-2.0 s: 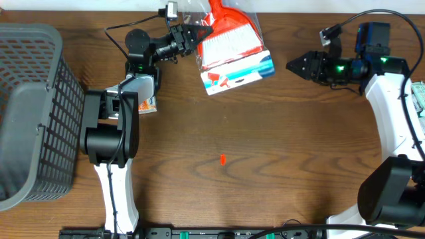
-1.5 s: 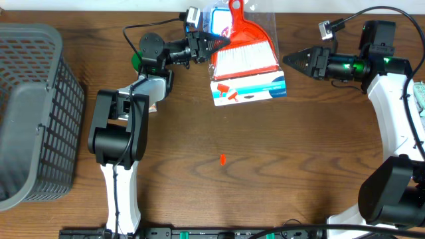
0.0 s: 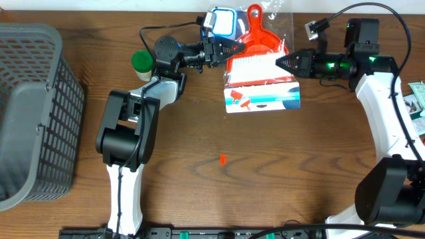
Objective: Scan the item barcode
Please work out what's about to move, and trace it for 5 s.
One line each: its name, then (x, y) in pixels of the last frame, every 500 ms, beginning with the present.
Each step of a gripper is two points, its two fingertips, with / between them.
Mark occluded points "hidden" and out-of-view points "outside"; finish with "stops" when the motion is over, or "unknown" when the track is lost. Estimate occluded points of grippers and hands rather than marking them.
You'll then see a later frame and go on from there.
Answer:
packaged red dustpan and brush: (260, 55) (300, 60) (341, 64) (383, 83) (416, 103) (422, 102) (422, 101) (420, 106) (419, 112) stops
robot's left gripper: (241, 56)/(242, 54) (241, 57)/(242, 53) (242, 57)/(242, 53) (266, 75)/(269, 71) (285, 97)/(290, 93) (260, 103)/(276, 98) (249, 92)/(269, 92) (244, 89)/(265, 91) (244, 88)/(264, 90) (247, 71)/(268, 75) (227, 50)/(253, 55)
robot's right gripper: (279, 61)/(280, 62) (295, 58)/(296, 58) (355, 68)/(356, 69) (416, 92)/(418, 94) outside outside outside outside outside outside outside

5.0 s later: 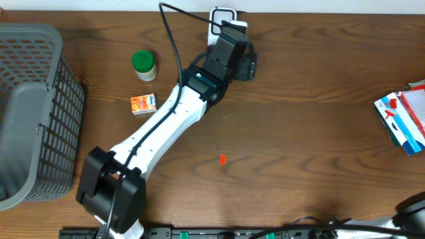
robot's left gripper: (229, 51)/(255, 56) (160, 52)/(187, 51) (136, 51)/(163, 51) (129, 54)/(154, 54) (136, 61)/(160, 62) (137, 58)/(161, 59) (129, 58)/(158, 58) (129, 58)/(158, 58) (132, 56)/(161, 56) (137, 59)/(160, 59) (136, 62)/(163, 62)
robot's right gripper: outside (415, 55)/outside (335, 54)/(364, 60) (288, 71)/(319, 71) (269, 84)/(298, 83) (261, 88)/(289, 86) stops

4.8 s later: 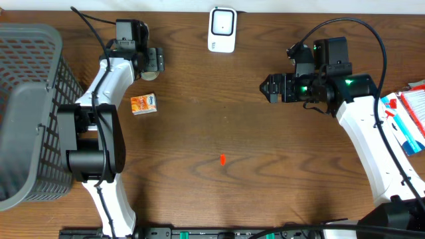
white jar with green lid: (147, 65) (147, 65) (147, 65) (147, 65) (146, 60) (159, 57) (172, 73) (181, 84) (192, 84) (195, 70) (196, 66)
robot's left gripper: (136, 59)/(162, 59) (139, 66)/(161, 65) (141, 66)/(160, 65) (141, 66)/(160, 65) (140, 62)/(159, 61) (150, 50)/(169, 51) (168, 70)/(183, 77) (167, 80)/(182, 89) (183, 79)/(195, 89) (192, 61)/(195, 73) (192, 59)/(193, 71)

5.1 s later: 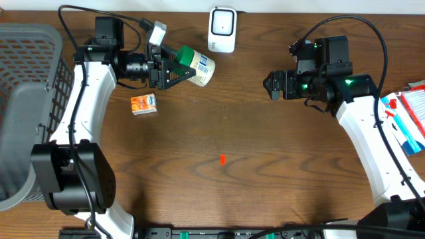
white jar with green lid: (196, 66) (198, 58) (199, 50) (200, 42) (196, 33) (193, 25) hidden hidden hidden hidden hidden
robot's left gripper: (192, 59)/(193, 71) (192, 59)/(193, 71) (192, 55)/(193, 68) (200, 39)/(212, 45) (185, 35)/(204, 38) (181, 23)/(202, 26) (187, 19)/(208, 25) (181, 13)/(200, 23) (180, 11)/(199, 22) (192, 3)/(211, 14) (199, 20)/(214, 33)
robot's right gripper: (265, 83)/(295, 80) (250, 65)/(274, 69) (245, 59)/(264, 68) (242, 73)/(262, 83) (276, 84)/(298, 97) (290, 89)/(314, 101) (295, 91)/(320, 101) stops

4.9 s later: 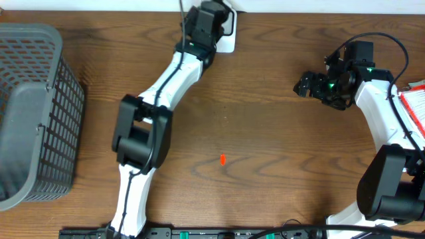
white jar with green lid: hidden (207, 28) (203, 25) (214, 23) (216, 19) (218, 18) (220, 18) (219, 13) (218, 12) (219, 13) hidden
robot's left gripper: (196, 13)/(212, 26) (205, 22)/(218, 37) (201, 19)/(213, 33) (214, 18)/(223, 33) (217, 14)/(223, 31) (222, 12)/(225, 30) (223, 13)/(225, 31) (221, 10)/(224, 28) (211, 9)/(220, 23) (215, 8)/(227, 22) (226, 17)/(246, 31)
robot's right gripper: (296, 88)/(322, 99) (297, 89)/(323, 99) (297, 88)/(323, 98) (297, 88)/(324, 97) (297, 88)/(324, 97) (297, 87)/(324, 96) (297, 87)/(324, 95) (297, 86)/(324, 94) (297, 84)/(324, 92) (297, 84)/(324, 92) (305, 86)/(332, 95)

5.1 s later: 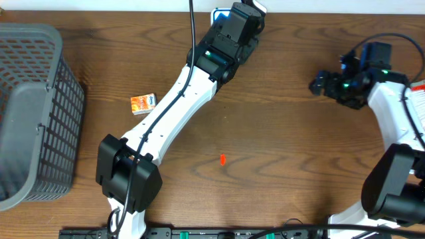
white jar with green lid: hidden (262, 48) (270, 67) (294, 88) (297, 92) (284, 88) (285, 90) (284, 90) (282, 91) stops
robot's left gripper: (231, 22)/(251, 36) (256, 39)/(274, 53) (267, 60)/(283, 72) (294, 84)/(308, 97) (289, 81)/(304, 94) (280, 89)/(294, 100) (278, 87)/(296, 102) (274, 77)/(295, 93) (225, 22)/(253, 33) (142, 27)/(173, 28) (139, 30)/(170, 29)
robot's right gripper: (312, 86)/(338, 97) (350, 87)/(371, 104) (368, 74)/(391, 90) (368, 75)/(391, 91) (367, 75)/(390, 91) (367, 75)/(390, 91) (367, 75)/(390, 91) (367, 75)/(390, 91) (340, 74)/(365, 87) (280, 89)/(308, 92) (272, 95)/(301, 87)

